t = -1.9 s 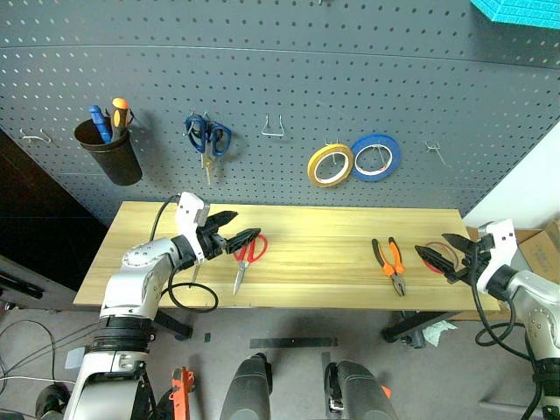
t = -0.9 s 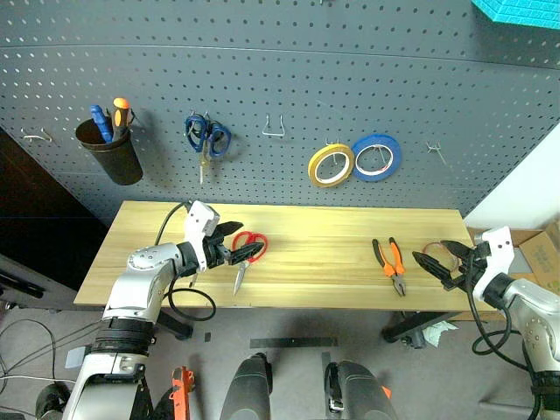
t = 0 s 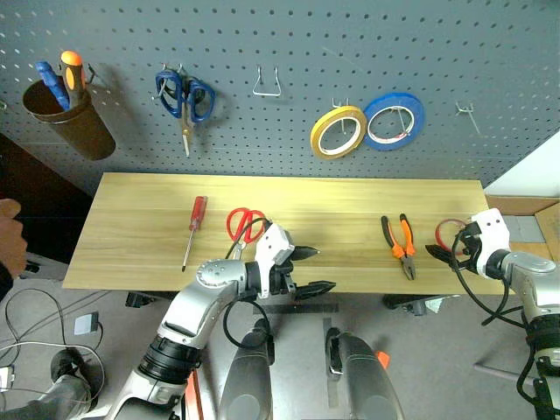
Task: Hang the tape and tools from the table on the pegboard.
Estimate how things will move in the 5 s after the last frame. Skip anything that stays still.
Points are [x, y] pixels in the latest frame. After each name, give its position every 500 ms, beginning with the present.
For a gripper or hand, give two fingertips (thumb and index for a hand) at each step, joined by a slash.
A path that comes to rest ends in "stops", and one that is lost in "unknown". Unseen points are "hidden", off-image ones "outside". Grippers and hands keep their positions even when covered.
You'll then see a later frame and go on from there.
red tape roll: [453, 237] [457, 228] [456, 225] [467, 214] [478, 203] [481, 170] [469, 144] [446, 154] [432, 158] [425, 156] [422, 154]
orange and black pliers: [400, 245] [403, 238] [403, 235] [403, 237] [403, 238] [393, 245] [383, 254] [383, 255] [384, 256] [387, 258] [388, 258]
red-handled scissors: [242, 235] [240, 228] [239, 226] [239, 227] [240, 228] hidden hidden hidden hidden [248, 255] [250, 255]
red-handled screwdriver: [194, 229] [189, 223] [187, 221] [188, 223] [190, 224] [189, 238] [190, 252] [194, 253] [196, 252] [200, 250] [202, 249]
left gripper: [319, 251]/[336, 283] [333, 256]/[353, 293] [334, 255]/[355, 291] [335, 236]/[355, 274] [336, 216]/[355, 257] [337, 188]/[360, 228] [334, 164]/[361, 200] [332, 171]/[358, 207] [328, 174]/[354, 210] [325, 173]/[351, 209] [323, 175]/[349, 210]
right gripper: [425, 246]/[455, 239] [423, 241]/[454, 229] [431, 236]/[450, 227] [442, 221]/[456, 215] [454, 205]/[462, 204] [456, 169]/[465, 170] [444, 142]/[454, 143] [424, 153]/[434, 154] [411, 159]/[421, 159] [404, 160]/[415, 160] [400, 165]/[426, 163]
human hand: [17, 206]/[21, 226] [42, 187]/[51, 203] [46, 192]/[54, 201] outside outside outside outside outside outside outside outside

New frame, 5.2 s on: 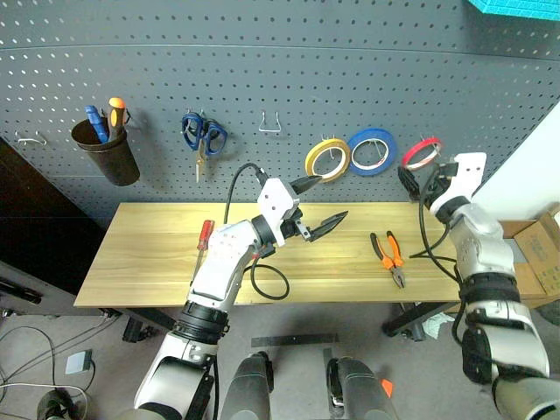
red tape roll: [422, 153] [419, 152] [442, 127] [469, 106] [472, 104] [469, 103] [467, 103] [468, 102] [465, 116] [452, 129] [450, 126]
orange and black pliers: [388, 258] [386, 255] [396, 242] [406, 232] [405, 230] [405, 229] [404, 228] [379, 228] [312, 180] [257, 93] [235, 35]
red-handled scissors: [250, 255] [242, 255] [241, 238] [239, 225] [238, 223] [238, 223] [238, 223] [236, 224] [239, 229] stops
red-handled screwdriver: [203, 249] [199, 249] [193, 234] [188, 220] [186, 219] [185, 219] [185, 219] [182, 220] [186, 224] [191, 229] hidden
left gripper: [322, 177]/[348, 211] [296, 213]/[317, 244] [283, 227]/[303, 258] [281, 239]/[301, 272] [280, 239]/[302, 271] [280, 239]/[302, 271] [279, 238]/[301, 270] [269, 221]/[294, 252] [232, 173]/[265, 195] [200, 143]/[242, 157] [213, 158]/[253, 171]
right gripper: [399, 167]/[435, 165] [375, 220]/[409, 216] [385, 229]/[415, 225] [392, 232]/[420, 230] [386, 230]/[416, 227] [390, 232]/[415, 228] [398, 234]/[414, 229] [371, 236]/[386, 228] [306, 197]/[324, 182] [251, 120]/[274, 104] [225, 47]/[247, 40]

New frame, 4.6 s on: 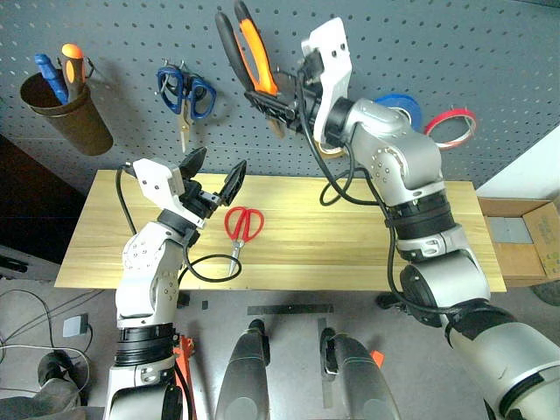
red tape roll: [450, 129] [450, 126] [454, 120] [461, 110] [461, 110] [464, 109] [464, 109] [464, 109] [467, 110] [467, 113] [459, 115]
orange and black pliers: [251, 68] [231, 27] [225, 2] [242, 3] [251, 21] [262, 38] [263, 40] [260, 40] [262, 41] [266, 44] [265, 47]
red-handled scissors: [242, 234] [239, 233] [238, 230] [237, 224] [240, 222] [241, 221] [240, 221] [239, 221] [240, 222] [241, 223] [246, 224]
left gripper: [206, 147]/[246, 160] [215, 161]/[255, 174] [223, 168]/[262, 182] [226, 165]/[266, 180] [226, 161]/[267, 177] [228, 161]/[268, 177] [228, 166]/[267, 181] [219, 193]/[254, 206] [215, 228]/[246, 235] [223, 236]/[252, 239] [232, 239]/[246, 241]
right gripper: [245, 94]/[269, 81] [220, 35]/[241, 30] [208, 4]/[231, 1] [216, 12]/[245, 3] [233, 29]/[260, 22] [239, 45]/[276, 37] [243, 61]/[292, 44] [275, 157]/[311, 128] [297, 253]/[320, 224] [299, 265]/[323, 237] [302, 266]/[325, 238]

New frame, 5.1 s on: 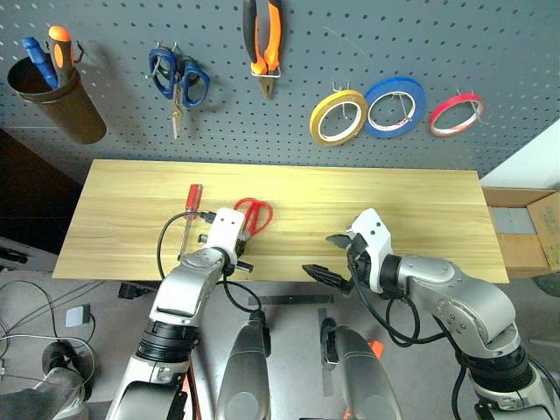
red tape roll: [456, 115] [455, 123] [445, 136] [440, 147] [438, 152] [436, 157] [435, 157] [434, 157] [432, 157] [432, 157] [440, 145]
orange and black pliers: [263, 47] [268, 56] [274, 75] [280, 89] [282, 96] [283, 102] [283, 104] [282, 104] [282, 105] [285, 103] [279, 86]
red-handled scissors: [248, 225] [251, 186] [215, 153] [194, 127] [200, 126] [206, 136] [214, 139] [213, 140] [211, 139] [213, 139] [202, 126]
red-handled screwdriver: [191, 219] [193, 225] [199, 231] [206, 234] [208, 236] [211, 238] [211, 240] [210, 240] [208, 240] [209, 238] [203, 232]
left gripper: [237, 239]/[244, 240] [243, 206]/[250, 207] [209, 179]/[216, 179] [191, 156]/[198, 156] [196, 153]/[204, 153] [202, 162]/[209, 162] [207, 166]/[214, 166] [193, 185]/[210, 184] [173, 207]/[203, 206] [166, 221]/[206, 221] [173, 218]/[205, 218]
right gripper: [302, 266]/[326, 238] [304, 262]/[325, 232] [304, 241]/[323, 210] [297, 206]/[318, 173] [292, 193]/[315, 158] [290, 193]/[313, 158] [288, 185]/[313, 153] [284, 195]/[308, 163] [279, 210]/[302, 177] [275, 220]/[297, 188] [276, 225]/[300, 196]

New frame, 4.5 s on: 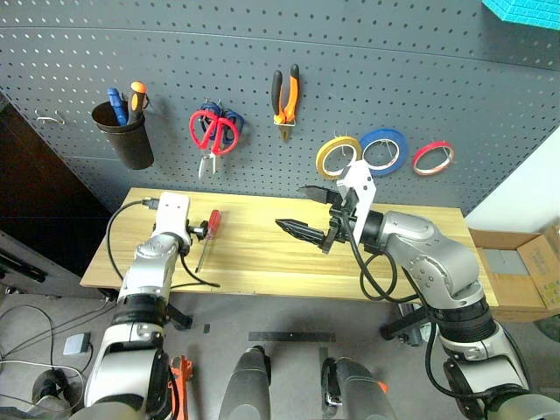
red tape roll: [432, 157] [440, 145] [449, 133] [454, 122] [453, 122] [456, 131] [458, 148] [458, 157] [459, 154] [463, 146] [465, 138]
orange and black pliers: [285, 103] [279, 86] [273, 68] [267, 54] [265, 54] [274, 62] [292, 80] [301, 89] [299, 85] [297, 75] [292, 65]
red-handled scissors: [213, 139] [202, 126] [192, 113] [181, 103] [176, 105] [189, 109] [211, 116] [221, 121] [219, 119] [216, 112] [211, 106]
red-handled screwdriver: [209, 238] [203, 232] [197, 226] [193, 222] [198, 208] [186, 168] [120, 98] [78, 27] [83, 15] [101, 32] [100, 53]
left gripper: [166, 221]/[206, 221] [173, 218]/[205, 218] [181, 215]/[204, 215] [187, 213]/[202, 212] [195, 197]/[207, 198] [180, 158]/[196, 158] [110, 92]/[129, 89] [57, 23]/[78, 21] [64, 1]/[82, 0] [91, 3]/[108, 0] [74, 11]/[107, 10]
right gripper: [275, 220]/[297, 188] [276, 225]/[300, 196] [278, 231]/[302, 203] [280, 235]/[305, 209] [282, 233]/[305, 204] [283, 220]/[300, 185] [272, 205]/[287, 166] [261, 192]/[278, 152] [263, 186]/[285, 149] [274, 188]/[299, 155] [280, 194]/[305, 163]

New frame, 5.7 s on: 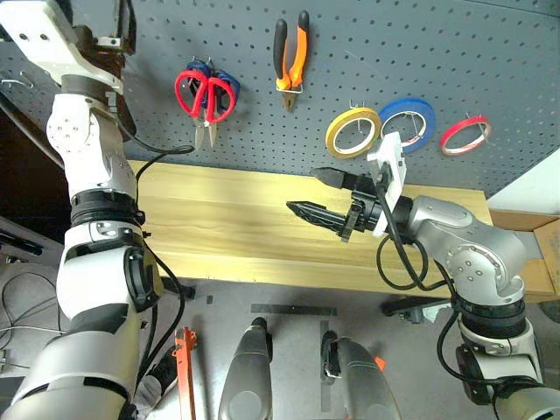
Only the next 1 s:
red tape roll: [465, 136] [449, 133] [441, 144]
orange and black pliers: [291, 63] [274, 66] [279, 85]
red-handled scissors: [205, 105] [193, 108] [204, 123]
red-handled screwdriver: hidden [88, 92] [110, 103]
left gripper: [61, 0]/[127, 0] [172, 84]/[213, 106] [220, 186]/[248, 201]
right gripper: [286, 203]/[311, 171] [342, 181]/[369, 159] [361, 223]/[386, 209]

